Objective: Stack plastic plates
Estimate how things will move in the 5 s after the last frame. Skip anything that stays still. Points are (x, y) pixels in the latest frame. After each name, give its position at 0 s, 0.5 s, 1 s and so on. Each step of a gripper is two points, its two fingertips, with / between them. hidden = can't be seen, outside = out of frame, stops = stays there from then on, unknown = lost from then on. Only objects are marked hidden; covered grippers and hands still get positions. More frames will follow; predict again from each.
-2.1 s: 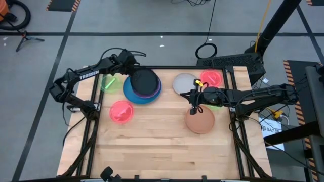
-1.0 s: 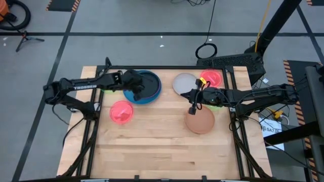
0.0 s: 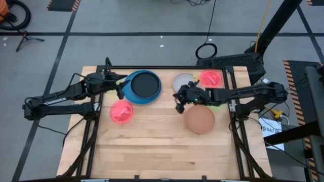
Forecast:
grey plate: (185, 84) (185, 84) (186, 85) (186, 85) (185, 84) (178, 78) (170, 72) (157, 69) (146, 78) (146, 80) (146, 83)
robot's right gripper: (173, 94)/(173, 94) (179, 92)/(179, 91) (178, 93)/(181, 91) (177, 95)/(179, 93) (177, 95)/(177, 94) (173, 88)/(173, 88) (164, 84)/(164, 84) (153, 82)/(153, 82) (146, 90)/(146, 90) (145, 91)/(146, 88) (158, 83)/(159, 81)

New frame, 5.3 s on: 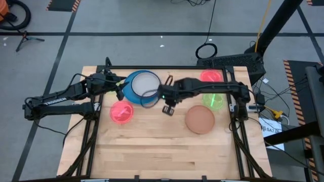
terracotta plate: (200, 119) (200, 119) (200, 119) (198, 118) (188, 109) (177, 101) (161, 86) (152, 83) (150, 83) stops
robot's right gripper: (168, 102)/(169, 100) (178, 121)/(180, 118) (190, 128)/(193, 125) (187, 128)/(189, 125) (185, 126)/(185, 126) (175, 115)/(175, 115) (159, 99)/(159, 99) (155, 94)/(155, 94) (153, 94)/(153, 91) (151, 90)/(151, 87) (165, 72)/(165, 71)

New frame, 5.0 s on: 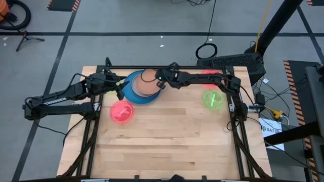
translucent green plate: (213, 100) (213, 100) (213, 100) (213, 100) (213, 100) (213, 100) (213, 100) (213, 100) (213, 100) (209, 99) (184, 93)
robot's right gripper: (165, 72)/(165, 71) (159, 80)/(159, 79) (171, 86)/(171, 86) (181, 95)/(181, 95) (184, 99)/(185, 97) (191, 100)/(194, 97) (200, 102)/(204, 99) (200, 103)/(204, 101) (201, 101)/(203, 100) (200, 102)/(200, 102) (180, 98)/(180, 98)

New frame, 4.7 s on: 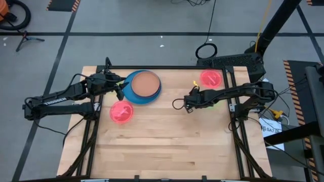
translucent green plate: (206, 98) (172, 89) (151, 83) (149, 83) (147, 83) stops
robot's left gripper: (126, 78)/(129, 82) (127, 78)/(129, 82) (127, 77)/(130, 81) (127, 77)/(129, 81) (127, 78)/(129, 81) (127, 83)/(129, 86) (133, 90)/(136, 94) (140, 94)/(142, 98) (142, 91)/(143, 96) (140, 87)/(141, 92) (137, 87)/(139, 92)
robot's right gripper: (196, 102)/(196, 102) (167, 94)/(167, 94) (149, 92)/(149, 92) (146, 92)/(146, 91) (146, 97)/(147, 94) (149, 110)/(149, 108) (165, 104)/(165, 102) (171, 97)/(172, 95) (175, 92)/(176, 90) (179, 89)/(181, 88) (179, 90)/(180, 89)

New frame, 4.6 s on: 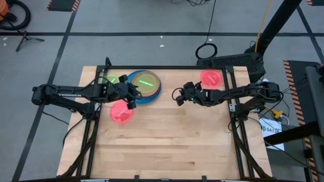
translucent pink plate: (211, 78) (211, 78) (211, 78) (211, 78) (211, 78) (211, 78) (211, 78) (211, 78) (209, 78) (199, 79) (174, 83)
robot's left gripper: (139, 87)/(140, 92) (136, 86)/(137, 91) (131, 82)/(133, 87) (131, 83)/(132, 87) (131, 83)/(133, 87) (131, 82)/(133, 87) stops
robot's right gripper: (179, 90)/(180, 89) (179, 91)/(180, 90) (189, 85)/(191, 84) (199, 81)/(201, 81) (199, 80)/(199, 80) (185, 81)/(188, 80) (197, 82)/(200, 81) (200, 81)/(203, 80) (201, 82)/(201, 82) (191, 82)/(192, 82) (159, 91)/(159, 91)

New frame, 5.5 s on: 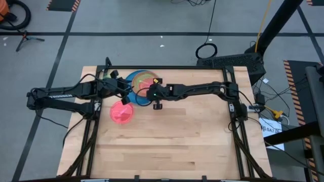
robot's left gripper: (132, 81)/(134, 86) (132, 82)/(134, 87) (129, 84)/(132, 88) (123, 99)/(126, 102) (126, 115)/(129, 118) (129, 115)/(132, 119) (129, 117)/(132, 121) stops
robot's right gripper: (150, 93)/(150, 92) (151, 94)/(151, 90) (167, 102)/(167, 99) (171, 95)/(171, 92) (175, 92)/(176, 90) stops

